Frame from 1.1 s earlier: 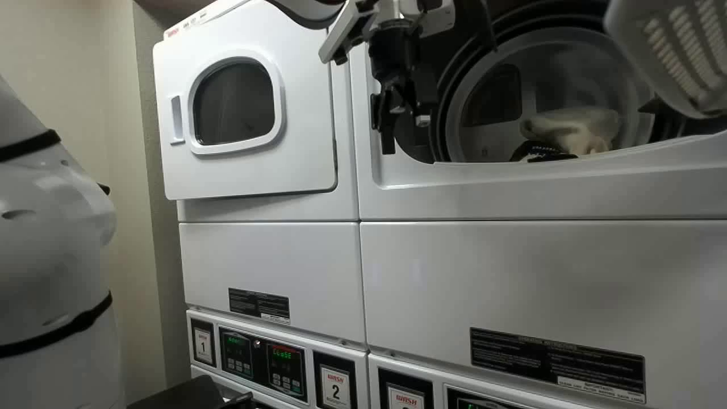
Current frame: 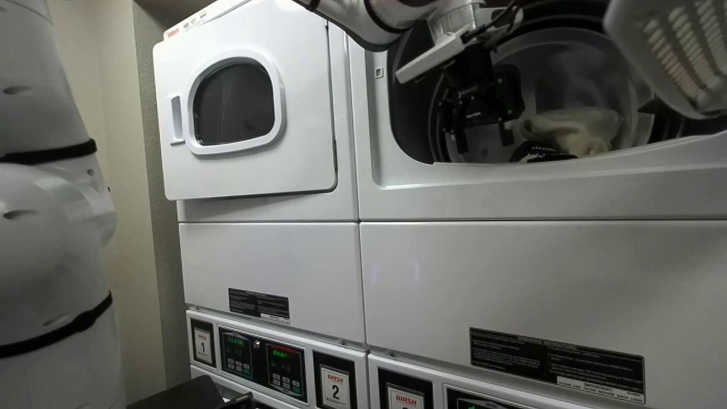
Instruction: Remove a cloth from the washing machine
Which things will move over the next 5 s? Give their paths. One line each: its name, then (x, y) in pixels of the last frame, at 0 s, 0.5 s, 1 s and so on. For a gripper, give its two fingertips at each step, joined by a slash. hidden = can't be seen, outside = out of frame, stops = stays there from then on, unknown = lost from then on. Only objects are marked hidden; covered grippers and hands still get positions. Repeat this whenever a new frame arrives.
navy and cream knitted cloth: (559, 148) (559, 148) (559, 148) (559, 148) (560, 148) (561, 149) (562, 150) (561, 145) (559, 124) (550, 114) (538, 108)
gripper: (507, 145)/(465, 152) (535, 152)/(493, 158) (548, 157)/(507, 162) (576, 164)/(532, 169) (580, 166)/(551, 168) (576, 166)/(568, 166) (583, 156)/(577, 157) (573, 121)/(566, 122) (577, 68)/(569, 71) (562, 39)/(553, 44) (538, 40)/(525, 47)

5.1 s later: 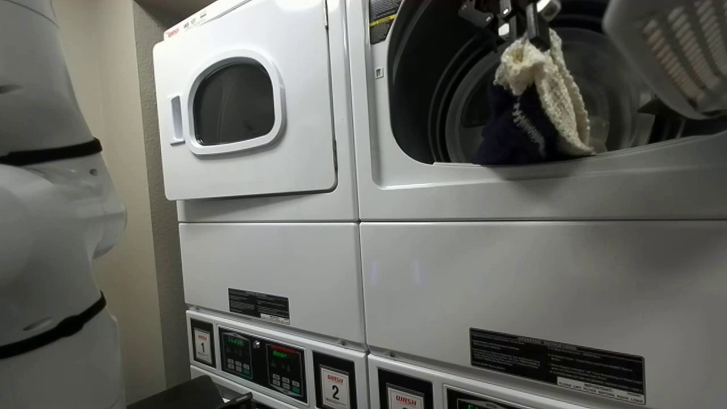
navy and cream knitted cloth: (535, 107) (544, 177) (543, 278) (527, 358) (516, 386) (508, 391) (495, 389) hidden hidden hidden hidden
gripper: (541, 49)/(527, 57) (545, 118)/(525, 126) (551, 170)/(523, 178) (515, 276)/(498, 279) (525, 307)/(513, 308) (510, 311)/(499, 311) (490, 307)/(482, 306) (496, 299)/(475, 296) (517, 279)/(457, 276) (505, 231)/(446, 234) (483, 153)/(433, 166)

